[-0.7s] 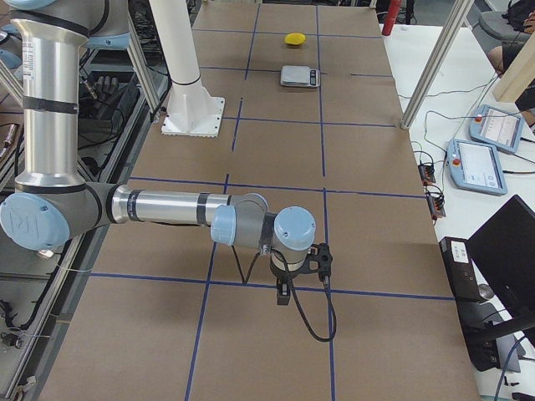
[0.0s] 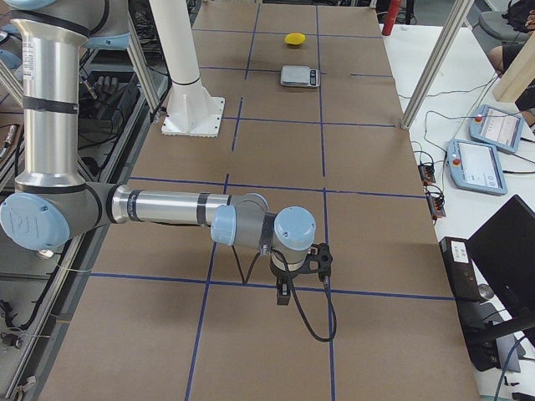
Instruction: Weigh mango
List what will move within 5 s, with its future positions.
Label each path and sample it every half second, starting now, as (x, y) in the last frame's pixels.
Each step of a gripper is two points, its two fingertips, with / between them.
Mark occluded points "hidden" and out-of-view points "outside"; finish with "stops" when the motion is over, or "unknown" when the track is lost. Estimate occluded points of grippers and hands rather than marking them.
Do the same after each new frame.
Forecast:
yellow mango: (295, 38) (295, 38) (295, 38) (295, 38) (295, 38) (295, 38) (301, 35) (306, 31) (308, 36) (301, 58) (299, 67)
robot's left gripper: outside (302, 2)/(303, 8) (300, 22)/(300, 29) (297, 33)/(296, 40) (294, 38)/(293, 45) (292, 40)/(291, 47) (293, 41)/(293, 45) (299, 30)/(298, 36) (304, 41)/(305, 46) (297, 64)/(298, 69) (296, 71)/(297, 76)

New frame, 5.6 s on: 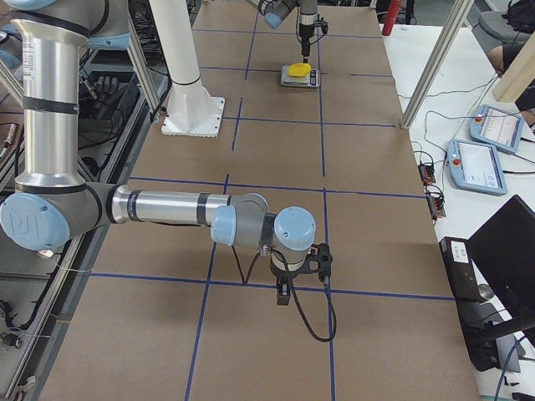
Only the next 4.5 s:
robot's left gripper: (303, 59)/(305, 66) (318, 24)/(319, 32) outside/(313, 6) outside/(302, 1) outside/(298, 2) stops

